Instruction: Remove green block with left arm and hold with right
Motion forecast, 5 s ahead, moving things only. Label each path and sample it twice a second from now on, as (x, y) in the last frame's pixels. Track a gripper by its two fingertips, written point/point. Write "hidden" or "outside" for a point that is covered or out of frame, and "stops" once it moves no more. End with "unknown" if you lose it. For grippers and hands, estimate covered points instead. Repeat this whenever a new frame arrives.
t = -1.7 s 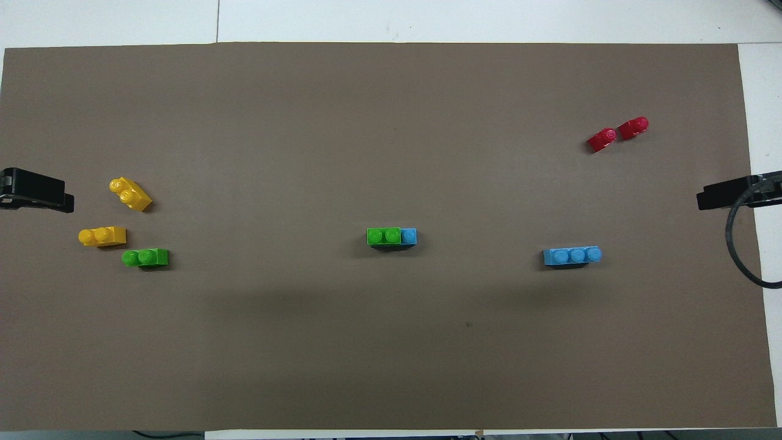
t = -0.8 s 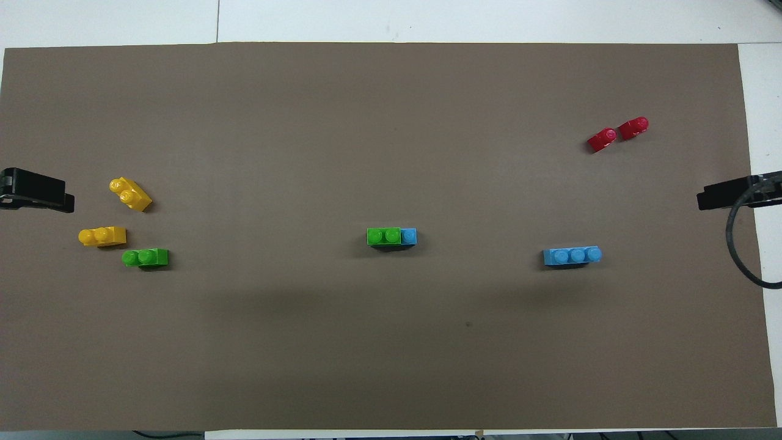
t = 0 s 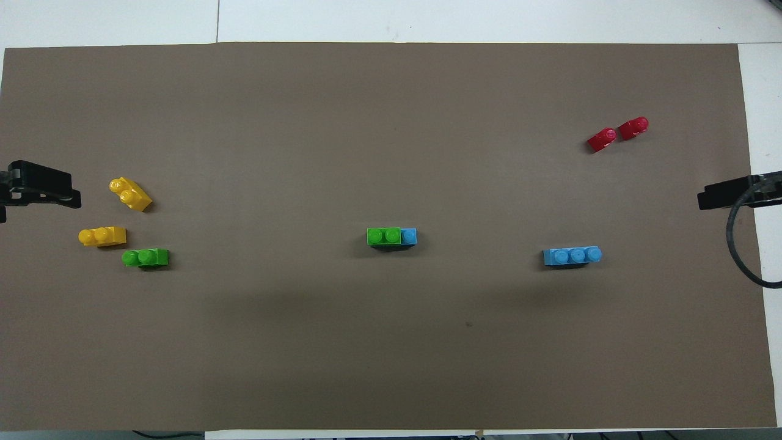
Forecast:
robot's left gripper: (96, 192)/(28, 218) (187, 198)/(144, 251) (246, 204)/(234, 264) (317, 212)/(317, 265) (353, 214)/(358, 262) (360, 212)/(370, 258) (368, 214)/(378, 258) stops
robot's right gripper: (770, 199)/(702, 201) (732, 223)/(666, 200) (622, 254)/(577, 209) (534, 270)/(509, 217) (479, 273)/(464, 222) (452, 269)/(441, 220) (438, 261)/(432, 214) (421, 259)/(416, 216) (414, 258)/(410, 215) (402, 257)/(398, 217) (398, 244)/(396, 229)

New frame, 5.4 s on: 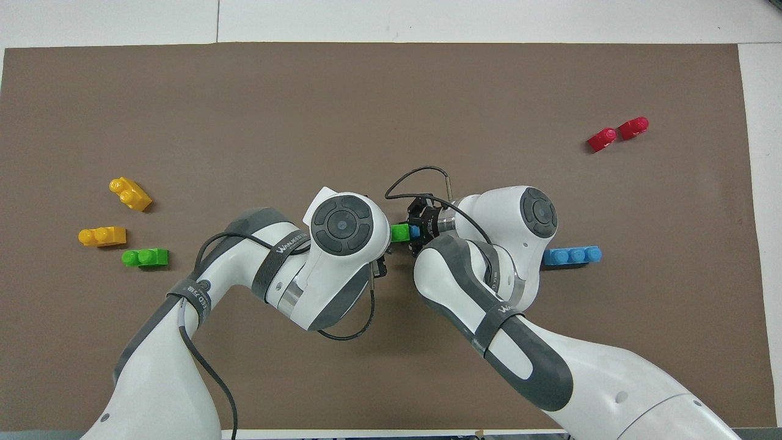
green block: (392, 232) (393, 232) (393, 231) (374, 222) (330, 209) (279, 201) (238, 210) (198, 219) stops
long blue block: (400, 232) (401, 232) (400, 232) (399, 232) (406, 229) (423, 219) (480, 188) (550, 174) (567, 179) stops
robot's left gripper: (371, 224)/(377, 247) (373, 217)/(381, 248) (378, 225)/(382, 241) (368, 219)/(372, 236) (323, 200)/(327, 217) (264, 191)/(265, 208) (213, 202)/(209, 217) (187, 204)/(180, 219) (190, 209)/(182, 222) (192, 208)/(182, 221) (189, 203)/(169, 227)
robot's right gripper: (405, 240)/(404, 224) (405, 240)/(404, 224) (405, 240)/(404, 224) (399, 238)/(397, 222) (402, 241)/(400, 225) (422, 230)/(420, 214) (509, 188)/(504, 171) (552, 183)/(546, 166) (571, 187)/(565, 172) (570, 185)/(565, 170) (564, 188)/(559, 173)

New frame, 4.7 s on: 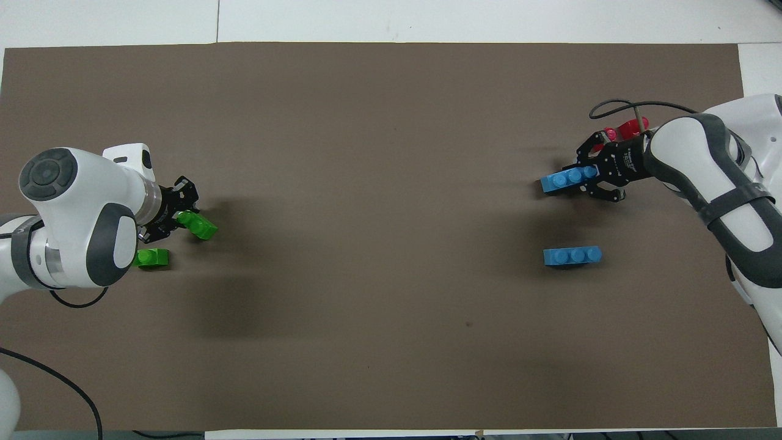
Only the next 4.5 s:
robot's left gripper: (192, 208)/(182, 221) (187, 198)/(160, 229) (168, 180)/(136, 216) (139, 160)/(99, 198) (106, 176)/(46, 200) (88, 199)/(20, 216) (72, 198)/(2, 216) (75, 199)/(4, 216) (87, 198)/(19, 212) (83, 193)/(14, 206)
robot's right gripper: (569, 185)/(564, 170) (564, 189)/(558, 172) (561, 200)/(546, 160) (556, 202)/(538, 161) (551, 206)/(531, 164) (570, 169)/(525, 144) (641, 161)/(581, 160) (737, 199)/(665, 203) (753, 191)/(684, 190) (752, 195)/(682, 194)

